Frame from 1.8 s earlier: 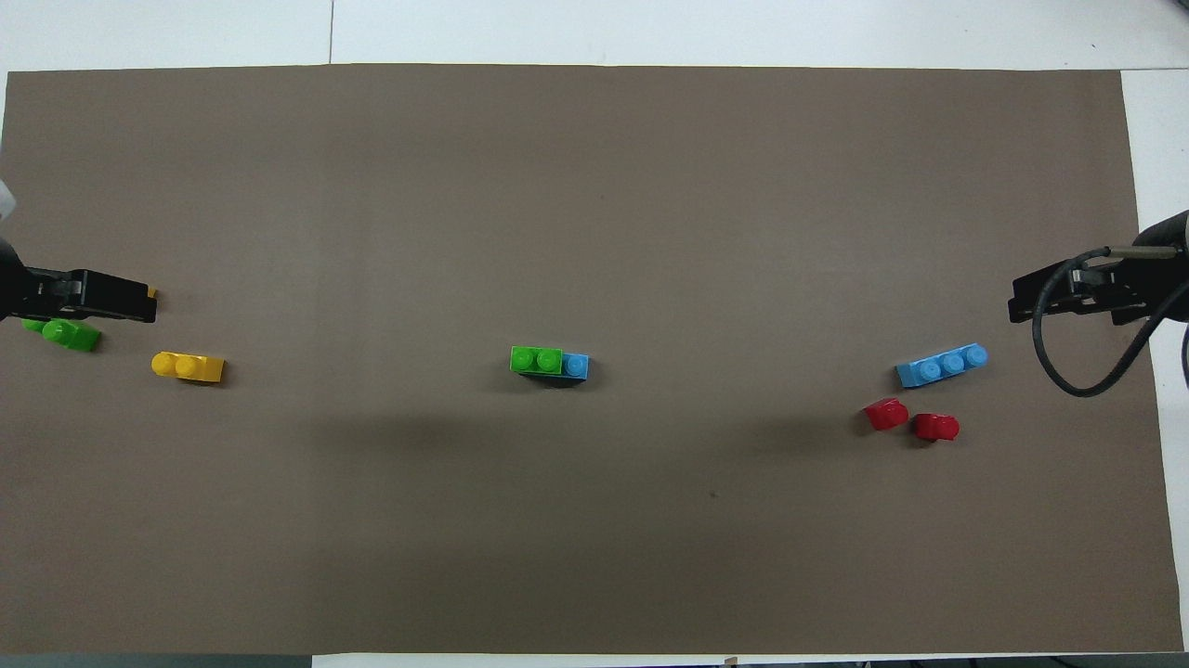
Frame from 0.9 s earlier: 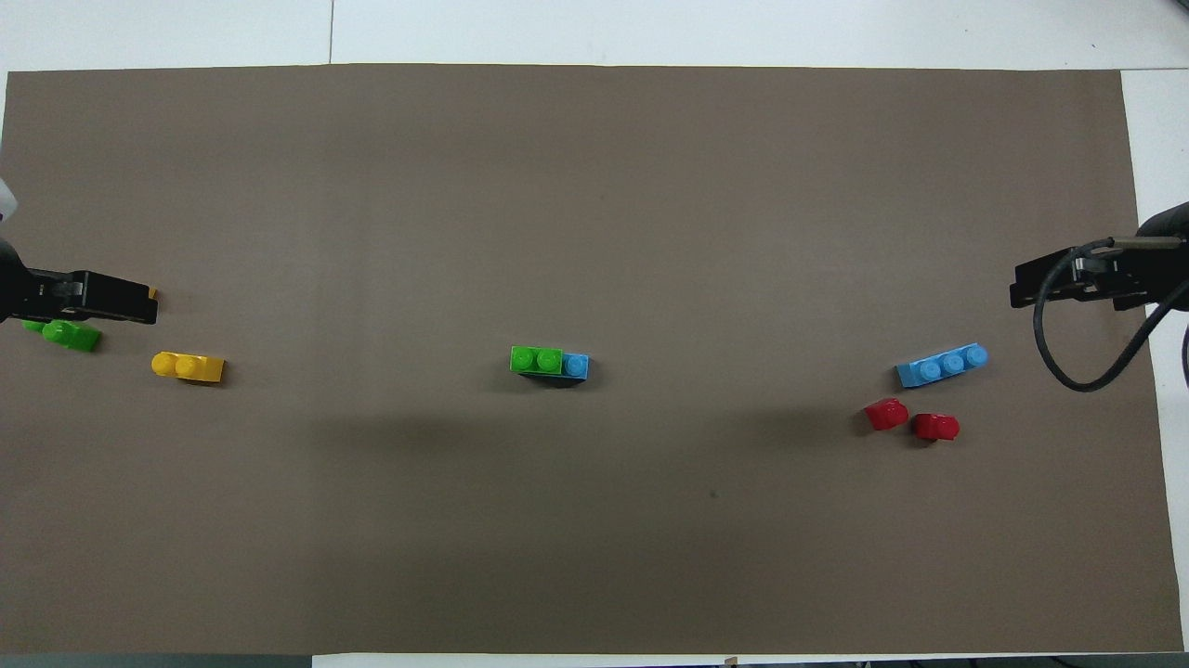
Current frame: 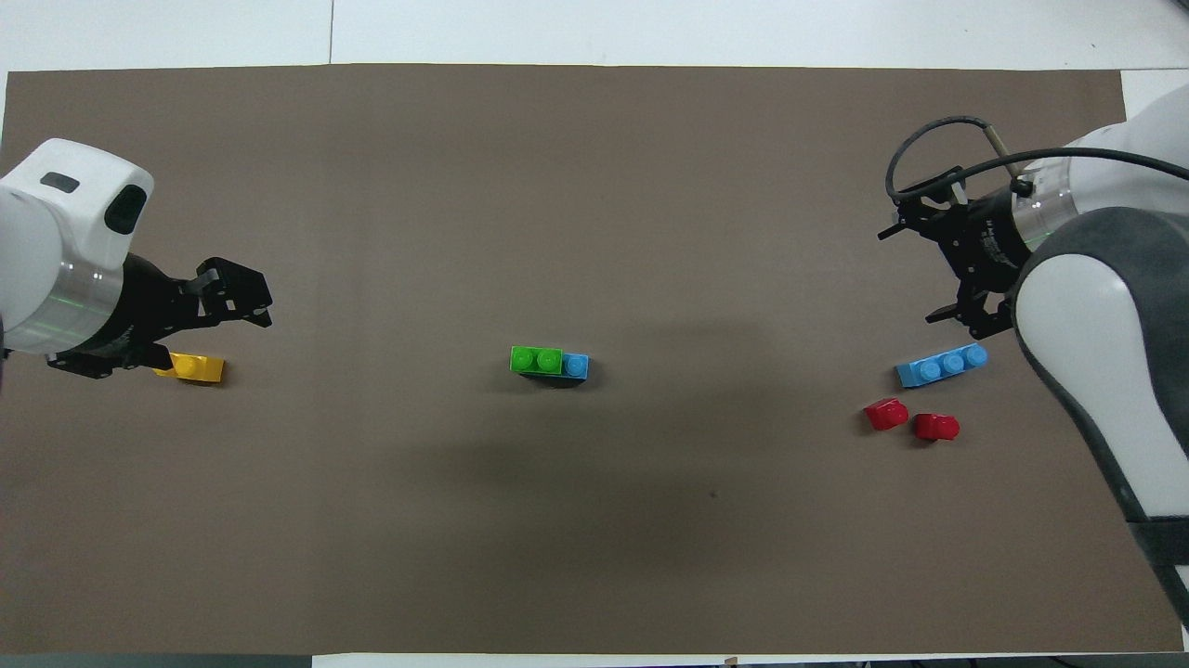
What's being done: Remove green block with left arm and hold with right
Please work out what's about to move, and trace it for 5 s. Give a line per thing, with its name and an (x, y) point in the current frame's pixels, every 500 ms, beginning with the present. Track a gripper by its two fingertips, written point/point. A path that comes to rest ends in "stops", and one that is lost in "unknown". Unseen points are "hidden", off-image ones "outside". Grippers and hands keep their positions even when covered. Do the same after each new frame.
robot's left gripper: (256, 314)/(164, 353) (364, 320)/(304, 394) (440, 326)/(417, 412) (493, 322)/(490, 401) (507, 324)/(508, 398) (513, 326)/(515, 397) stops
robot's right gripper: (932, 311)/(887, 237) (780, 323)/(767, 244) (720, 348)/(717, 272) (681, 365)/(683, 291) (646, 385)/(648, 314) (629, 394)/(628, 325) (605, 395)/(605, 327) (581, 398)/(578, 332) (577, 400)/(574, 336) (579, 391)/(576, 342) (579, 374)/(579, 350)

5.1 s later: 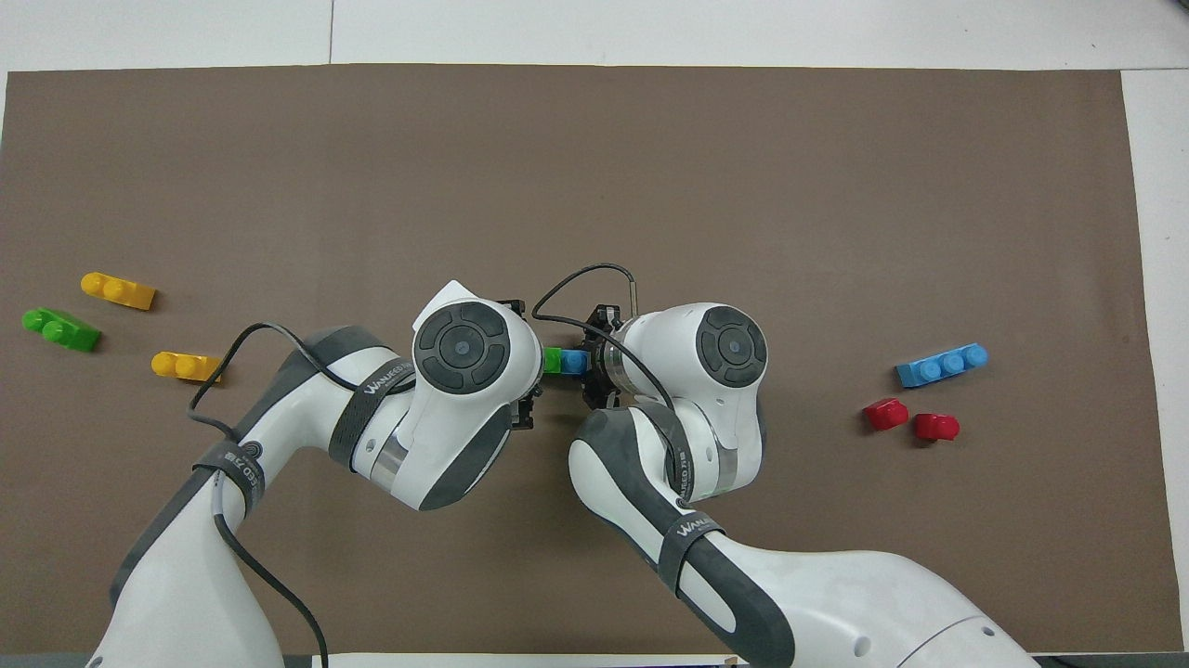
green block: (537, 360) (537, 358) (533, 355) (512, 341) (444, 321) (350, 302) (270, 297) (225, 292) (230, 283) stops
long blue block: (552, 364) (552, 361) (552, 360) (552, 360) (567, 345) (664, 296) (819, 264) (871, 283) (867, 297) stops
robot's left gripper: (518, 329)/(524, 396) (522, 339)/(526, 380) (523, 342)/(525, 367) (504, 332)/(507, 358) (434, 307)/(436, 334) (335, 286)/(334, 313) (259, 280)/(255, 306) (215, 271)/(209, 297) (221, 263)/(214, 287) stops
robot's right gripper: (579, 374)/(579, 350) (578, 373)/(579, 350) (578, 373)/(579, 350) (578, 373)/(578, 349) (590, 363)/(591, 339) (685, 309)/(681, 283) (845, 272)/(838, 246) (894, 290)/(887, 266) (886, 307)/(880, 284) (886, 314)/(879, 285) (903, 320)/(886, 257)

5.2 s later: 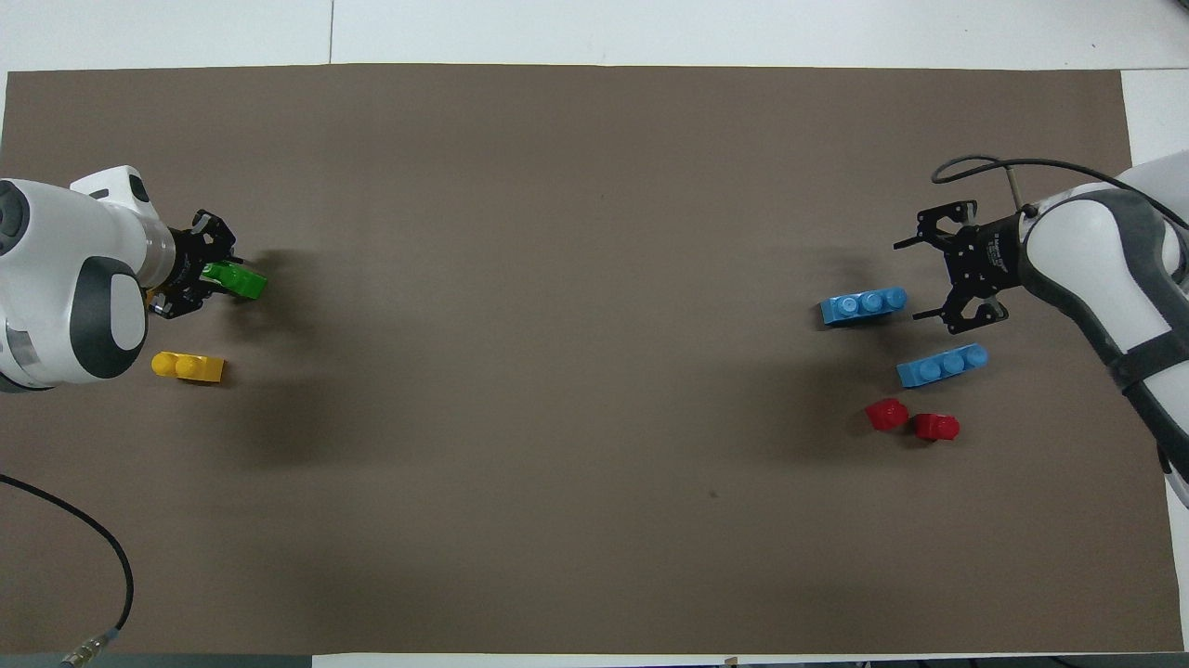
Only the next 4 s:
robot's left gripper: (231, 257)/(217, 283) (232, 233)/(198, 288) (211, 225)/(163, 275) (200, 247)/(129, 279) (186, 278)/(100, 289) (167, 282)/(75, 297) (170, 283)/(78, 298) (169, 289)/(73, 303) (152, 318)/(50, 332)
robot's right gripper: (915, 313)/(897, 248) (993, 304)/(953, 236) (1105, 297)/(1024, 256) (1137, 314)/(1042, 302) (1148, 315)/(1051, 305) (1166, 304)/(1065, 297) stops

